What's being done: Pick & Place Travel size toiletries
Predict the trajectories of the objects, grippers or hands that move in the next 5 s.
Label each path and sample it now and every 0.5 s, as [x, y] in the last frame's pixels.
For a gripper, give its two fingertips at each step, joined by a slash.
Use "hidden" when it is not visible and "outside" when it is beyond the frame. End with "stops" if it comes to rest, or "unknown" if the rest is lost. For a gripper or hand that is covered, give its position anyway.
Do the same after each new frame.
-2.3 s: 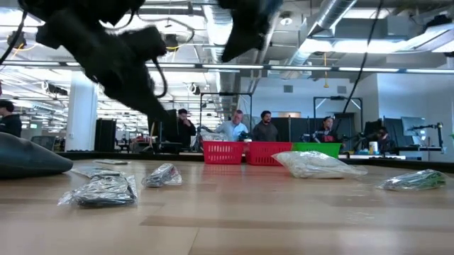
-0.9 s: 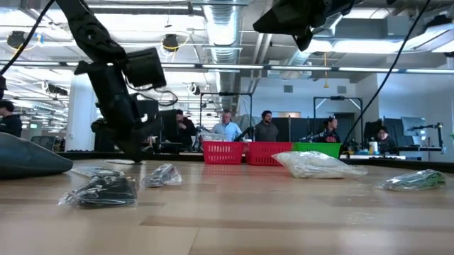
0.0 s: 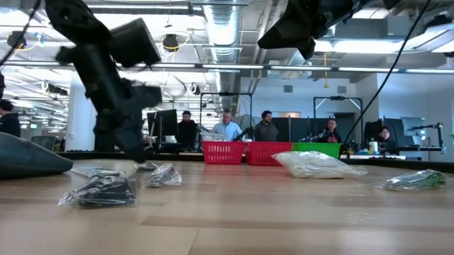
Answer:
black comb in clear wrapper: [146, 167] [178, 170] [209, 173] [231, 174] [233, 174] [233, 174] [233, 174] [233, 174] [235, 173] stops
robot's left gripper: [143, 163]/[143, 163] [198, 148]/[198, 148] [188, 170]/[188, 170] [257, 153]/[257, 153] [230, 164]/[230, 164] [247, 148]/[247, 148] [250, 149]/[250, 149] [256, 169]/[256, 169] [252, 164]/[252, 164] [206, 161]/[206, 161] [198, 157]/[198, 157]
robot's right gripper: [259, 46]/[259, 46] [262, 55]/[262, 55] [258, 105]/[258, 105] [263, 98]/[263, 98] [269, 126]/[269, 126] [265, 126]/[265, 126] [264, 125]/[264, 125] [263, 124]/[263, 124] [256, 118]/[256, 118] [246, 117]/[246, 117] [250, 123]/[250, 123]

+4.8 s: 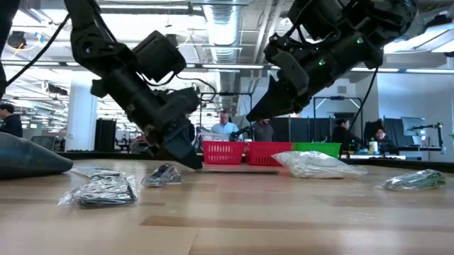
bag of white cotton swabs: [318, 165] [325, 165] [333, 166] [337, 166] [340, 166] stops
robot's left gripper: [199, 169]/[199, 169] [200, 150]/[200, 150] [208, 154]/[208, 154] [206, 156]/[206, 156] [202, 161]/[202, 161] [199, 168]/[199, 168] [199, 165]/[199, 165] [193, 178]/[193, 178] [191, 169]/[191, 169] [209, 154]/[209, 154] [224, 169]/[224, 169]
robot's right gripper: [248, 120]/[248, 120] [254, 129]/[255, 129] [279, 153]/[280, 154] [269, 142]/[271, 143] [261, 137]/[262, 136] [262, 139]/[263, 137] [259, 135]/[260, 134] [258, 157]/[258, 153] [252, 164]/[252, 156] [248, 165]/[248, 160] [243, 158]/[244, 156]

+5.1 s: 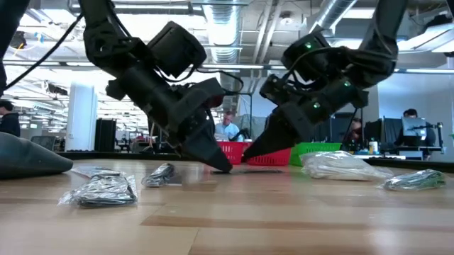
black comb in clear wrapper: [247, 171] [194, 171] [190, 171] [194, 171] [197, 171] [200, 171] [203, 171] [202, 170] stops
robot's left gripper: [225, 175]/[225, 175] [167, 169]/[167, 169] [165, 166]/[165, 166] [168, 167]/[167, 167] [171, 162]/[171, 162] [172, 172]/[172, 172] [169, 177]/[169, 177] [168, 178]/[168, 178] [169, 168]/[169, 168] [175, 164]/[175, 164] [172, 167]/[172, 167]
robot's right gripper: [244, 156]/[245, 155] [241, 150]/[241, 150] [224, 135]/[223, 135] [220, 160]/[219, 157] [218, 160]/[217, 155] [215, 172]/[214, 165] stops

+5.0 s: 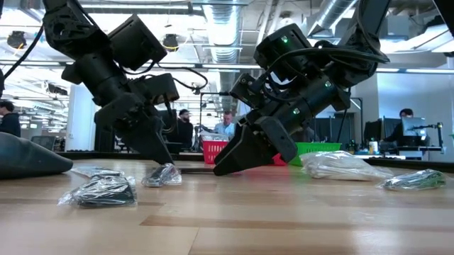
black comb in clear wrapper: [199, 170] [198, 161] [198, 161] [217, 119] [253, 118] [265, 122] [298, 83] [282, 92] [270, 118] [264, 91] [270, 140]
robot's left gripper: [172, 167]/[172, 167] [171, 173]/[171, 173] [171, 170]/[171, 170] [166, 112]/[166, 112] [158, 100]/[158, 100] [159, 102]/[159, 102] [159, 102]/[160, 102] [161, 99]/[161, 99] [161, 114]/[161, 114] [178, 87]/[178, 87] [182, 91]/[182, 91]
robot's right gripper: [215, 173]/[215, 165] [215, 172]/[215, 165] [217, 171]/[218, 168] [222, 134]/[222, 134] [256, 118]/[257, 118] [268, 125]/[269, 125] [296, 88]/[296, 88] [280, 98]/[280, 98] [271, 121]/[272, 121] [269, 96]/[269, 96] [273, 142]/[274, 142]

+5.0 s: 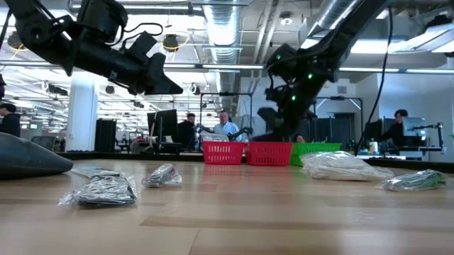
bag of white cotton swabs: [343, 166] [343, 166] [343, 166] [343, 166] [343, 166] [343, 166] [343, 166] [343, 166] [343, 166] [346, 167] [354, 167]
robot's left gripper: [182, 91]/[182, 91] [184, 89]/[184, 89] [190, 81]/[190, 81] [191, 78]/[191, 78] [181, 66]/[181, 66] [178, 63]/[178, 63] [182, 67]/[182, 67] stops
robot's right gripper: [273, 142]/[274, 142] [268, 132]/[276, 130] [255, 69]/[267, 75] outside/[264, 13] outside outside [312, 69]/[324, 79] [334, 104]/[339, 114] [354, 121]/[354, 121] [317, 151]/[317, 151] [330, 140]/[330, 140]

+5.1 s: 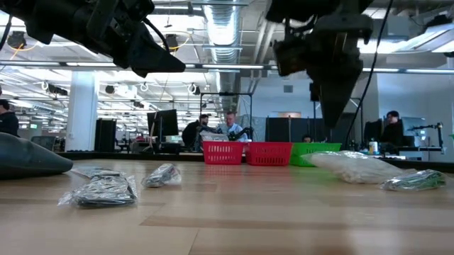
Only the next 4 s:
bag of white cotton swabs: [355, 167] [355, 167] [310, 166] [310, 166] [310, 166] [309, 165] [315, 165] [324, 166] [328, 166]
robot's right gripper: [330, 129]/[330, 129] [393, 158]/[393, 158] [321, 156]/[321, 156] [349, 157]/[349, 157] [356, 165]/[356, 165] [330, 169]/[330, 169] [297, 162]/[297, 162] [290, 155]/[290, 155] [305, 145]/[305, 145]

